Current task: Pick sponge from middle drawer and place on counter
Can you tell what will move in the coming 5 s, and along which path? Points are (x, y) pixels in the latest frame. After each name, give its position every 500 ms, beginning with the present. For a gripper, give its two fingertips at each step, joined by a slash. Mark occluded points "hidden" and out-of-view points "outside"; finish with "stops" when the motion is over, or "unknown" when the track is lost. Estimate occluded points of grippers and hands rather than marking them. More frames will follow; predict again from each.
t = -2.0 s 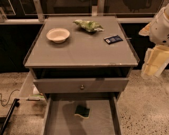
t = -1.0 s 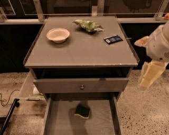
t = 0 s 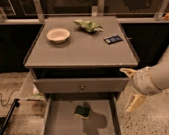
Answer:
robot gripper: (120, 70)/(127, 112) (117, 73)/(123, 114) (110, 81)/(112, 119) (103, 91)/(105, 125) (99, 94)/(101, 127) (96, 96)/(97, 126) (90, 98)/(90, 126) (88, 100)/(86, 127) (86, 100)/(84, 127) (86, 100)/(83, 126) (86, 101)/(83, 125)

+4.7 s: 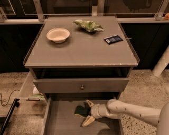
green and yellow sponge: (82, 112) (82, 112) (82, 112) (82, 112) (82, 111) (84, 111) (88, 110) (94, 106) (100, 99) (104, 93) (107, 87)
robot gripper: (86, 100)/(83, 126) (86, 102)/(82, 124) (85, 104)/(82, 122) (84, 106)/(82, 119) (84, 106)/(82, 117) (85, 106)/(84, 118) (90, 105)/(88, 117) (95, 100)/(94, 114) (101, 93)/(100, 108) (105, 86)/(103, 102) (108, 80)/(106, 96)

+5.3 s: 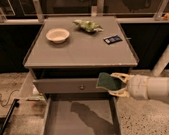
green and yellow sponge: (109, 83) (114, 70) (118, 58) (112, 51) (103, 45) (98, 43) (95, 43) (95, 44) (95, 44) (95, 46) (95, 49)
robot gripper: (111, 75)/(109, 93) (115, 62)/(113, 81) (120, 50)/(116, 69) (113, 44)/(111, 61) (104, 39)/(103, 53) (99, 37)/(97, 50) (97, 37)/(95, 49) (97, 37)/(94, 49) (97, 37)/(94, 49) (99, 34)/(95, 54) (102, 31)/(96, 59)

